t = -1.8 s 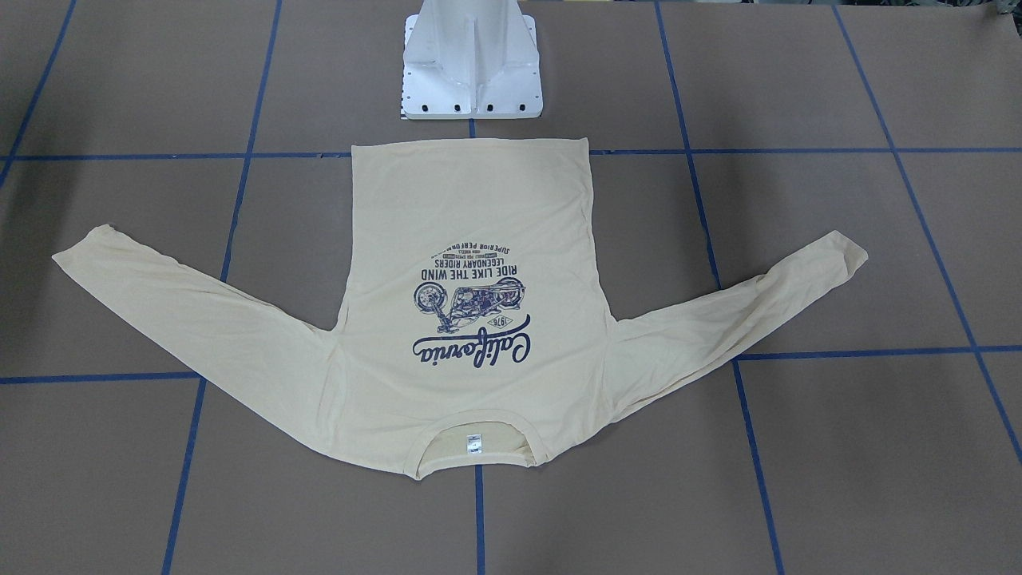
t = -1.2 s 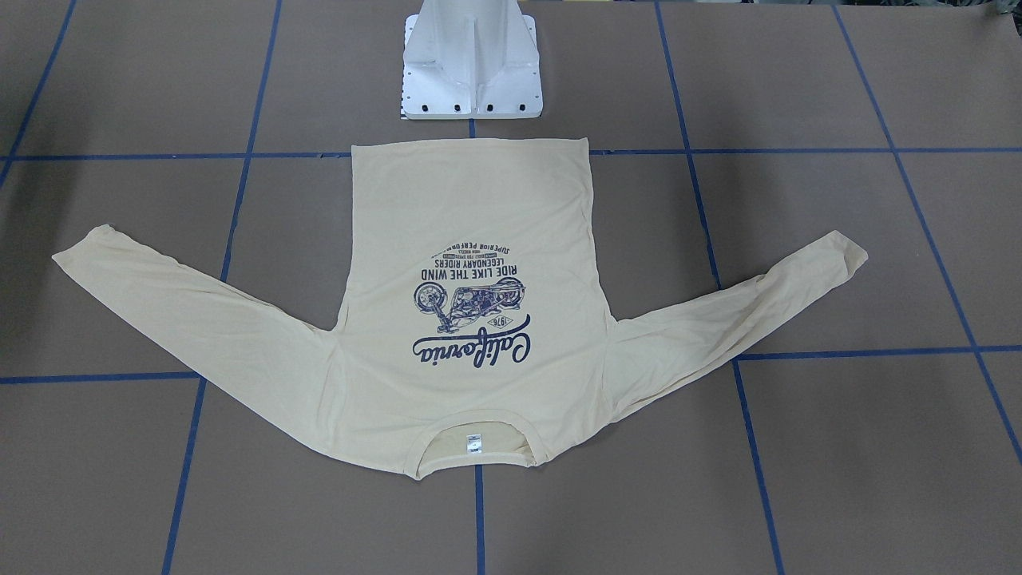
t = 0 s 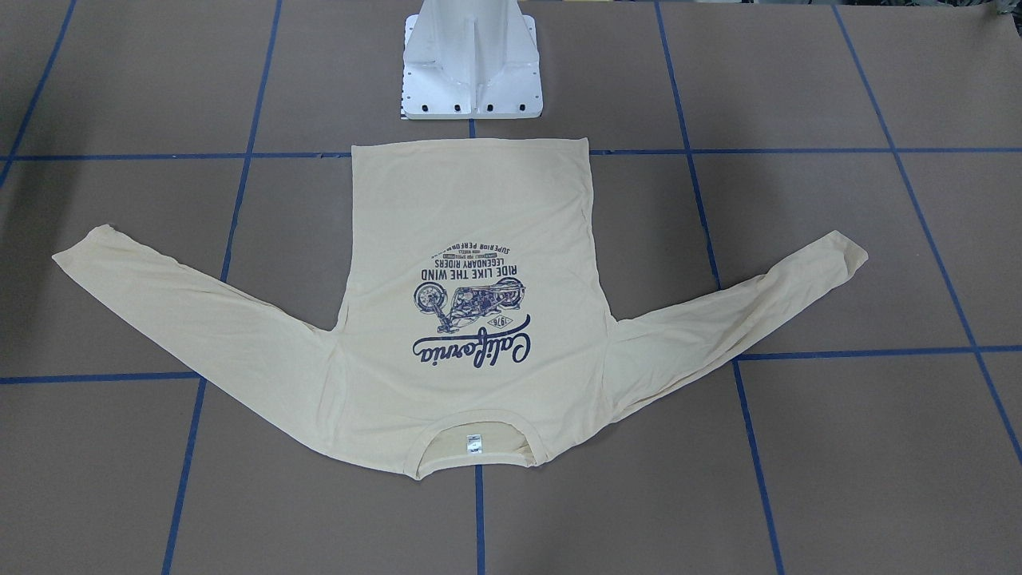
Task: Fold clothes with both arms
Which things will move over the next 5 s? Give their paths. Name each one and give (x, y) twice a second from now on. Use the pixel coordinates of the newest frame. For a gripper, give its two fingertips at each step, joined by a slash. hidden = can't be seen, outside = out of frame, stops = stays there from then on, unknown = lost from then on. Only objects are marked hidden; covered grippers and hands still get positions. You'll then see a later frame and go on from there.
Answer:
cream long-sleeve shirt: (458, 311) (458, 311) (458, 311) (458, 311) (458, 311) (458, 311) (460, 312) (462, 313) (464, 314) (473, 316) (488, 319)
robot's right gripper: outside outside (25, 252)/outside (75, 251)/(30, 250) (67, 261)/(38, 259) (63, 264)/(47, 263) (64, 264)/(54, 263) (71, 257)/(70, 257) (98, 279)/(98, 279) (186, 321)/(185, 321) (348, 345)/(347, 344)

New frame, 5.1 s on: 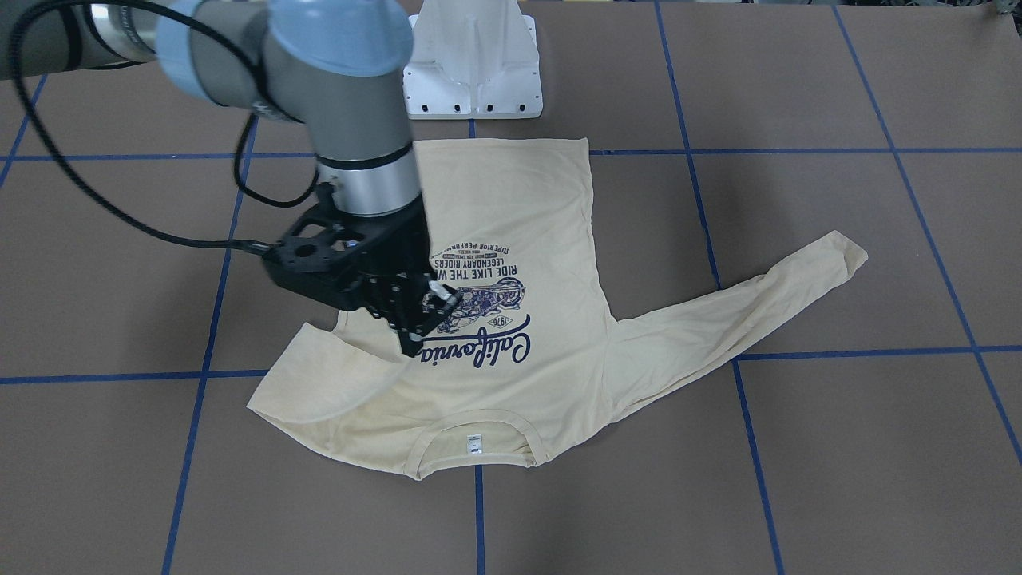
robot's left gripper: outside outside outside outside outside (1000, 234)/(939, 214) (946, 238)/(892, 225) (893, 246)/(856, 240) (881, 258)/(850, 253) (867, 266)/(841, 262) (856, 261)/(845, 259)
robot's right gripper: (409, 352)/(408, 352) (559, 337)/(558, 337) (633, 338)/(621, 334) (667, 348)/(605, 324) (510, 371)/(440, 345) (253, 372)/(177, 365) (37, 344)/outside outside stops

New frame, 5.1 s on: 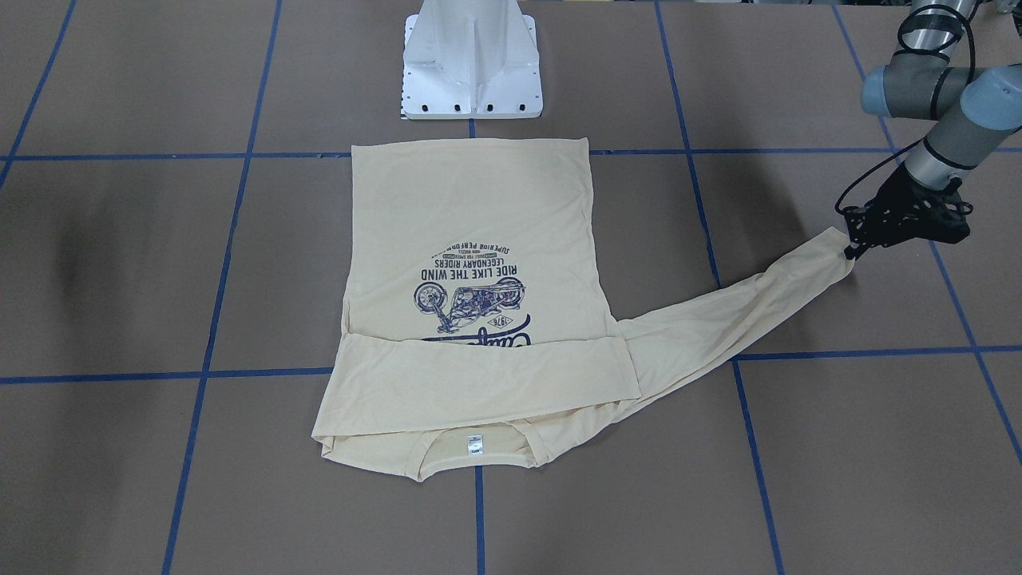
cream long-sleeve shirt: (505, 315) (503, 316) (498, 316) (488, 316) (479, 316) stops
robot's left gripper: (851, 258)/(850, 258) (824, 259)/(823, 259) (735, 275)/(734, 275) (596, 278)/(594, 278) (446, 288)/(444, 288) (382, 310)/(379, 310) (362, 303)/(324, 308) (444, 287)/(379, 285) (539, 227)/(483, 217) (597, 180)/(545, 167) (612, 163)/(568, 155)
robot's right gripper: outside outside outside outside outside outside outside (80, 286)/(14, 284) (243, 217)/(185, 211) (335, 174)/(285, 167) (353, 159)/(304, 153)

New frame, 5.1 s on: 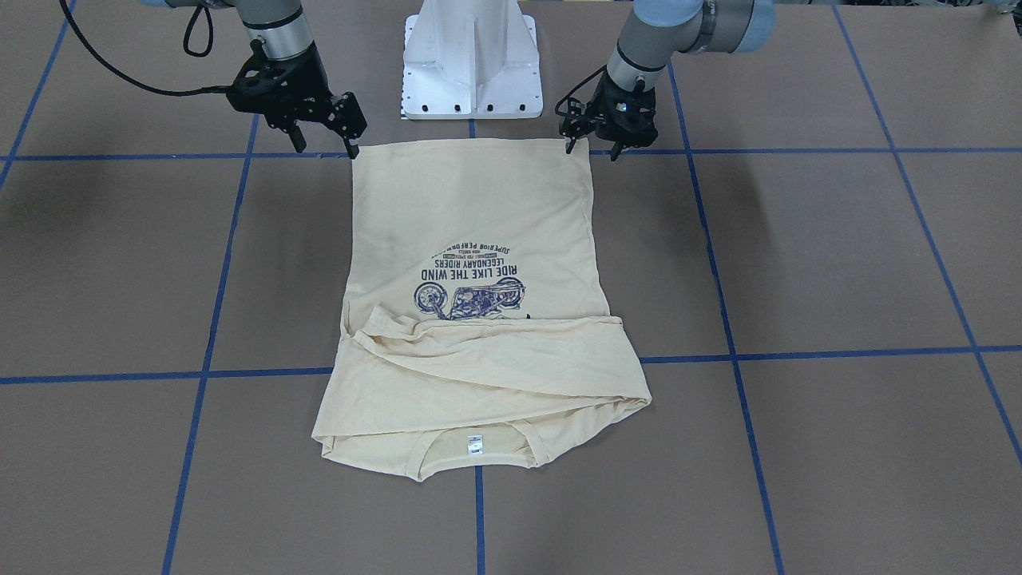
cream long-sleeve shirt: (474, 316) (474, 316) (474, 316) (474, 316) (474, 316) (474, 316) (474, 316) (474, 316) (474, 316) (474, 308) (473, 295)
robot's left gripper: (612, 161)/(569, 153) (599, 149)/(570, 144) (595, 145)/(572, 142) (591, 146)/(574, 144) (580, 143)/(579, 143) (578, 141)/(577, 141) (577, 141)/(577, 141) (576, 137)/(576, 137) stops
robot's right gripper: (353, 159)/(304, 153) (354, 157)/(305, 152) (354, 157)/(305, 152) (354, 157)/(305, 151) (359, 154)/(312, 147) (361, 157)/(334, 152) (363, 154)/(344, 150) (366, 153)/(346, 149) (358, 155)/(354, 154) (359, 158)/(351, 157) (365, 157)/(365, 157)

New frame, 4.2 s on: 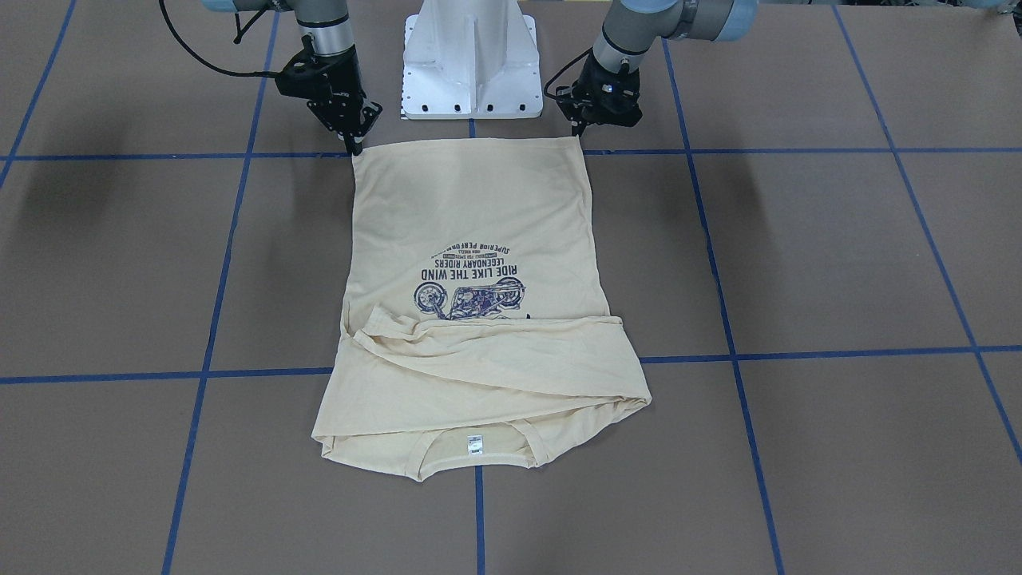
cream long-sleeve shirt: (474, 316) (474, 303) (473, 289) (473, 276) (477, 273) (482, 269) (486, 268) (486, 273) stops
robot's left gripper: (576, 136)/(576, 136) (575, 136)/(575, 136) (573, 126)/(573, 126) (569, 55)/(569, 55) outside (603, 108)/(602, 108) (646, 175)/(646, 175) (645, 223)/(645, 223) (636, 237)/(635, 237) (630, 253)/(629, 253) (661, 263)/(643, 260)
robot's right gripper: (357, 156)/(354, 156) (360, 157)/(359, 157) (366, 153)/(366, 153) (346, 95)/(346, 94) (305, 24)/(304, 24) (326, 136)/(325, 136) (334, 249)/(334, 249) (364, 298)/(363, 298) (366, 330)/(366, 330) (369, 359)/(367, 359) (382, 372)/(345, 363)

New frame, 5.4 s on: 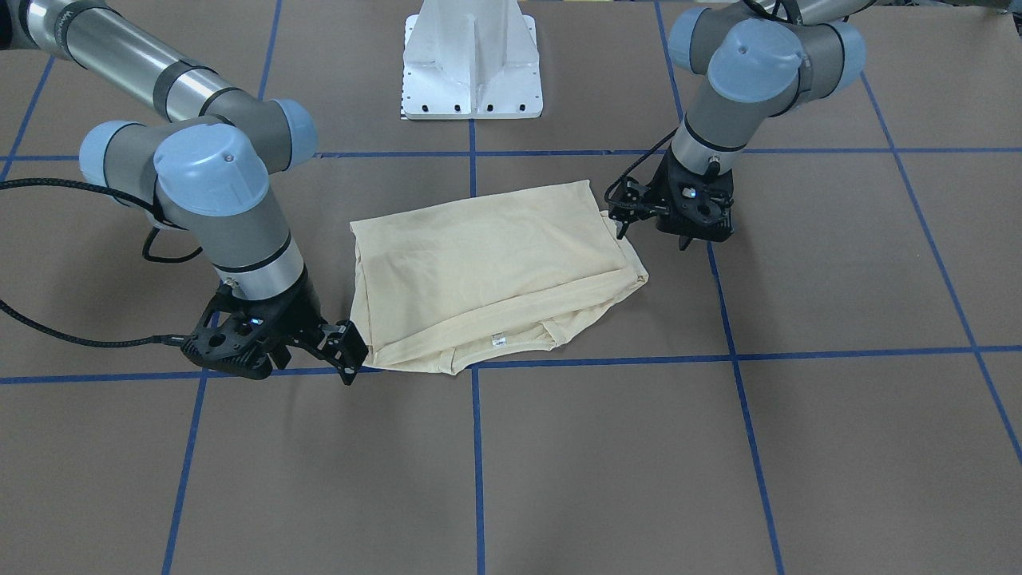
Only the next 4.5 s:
cream long-sleeve shirt: (487, 278) (487, 278) (487, 278) (487, 278) (487, 278) (487, 278) (487, 278) (487, 278) (518, 297) (550, 317)
robot's left gripper: (677, 251)/(626, 241) (631, 197)/(580, 190) (605, 182)/(567, 178) (591, 173)/(565, 171) (588, 175)/(565, 173) (591, 183)/(572, 182) (590, 184)/(572, 183) (584, 187)/(584, 187) (649, 244)/(649, 244) (692, 339)/(691, 339)
robot's right gripper: (353, 379)/(292, 365) (312, 385)/(250, 372) stops

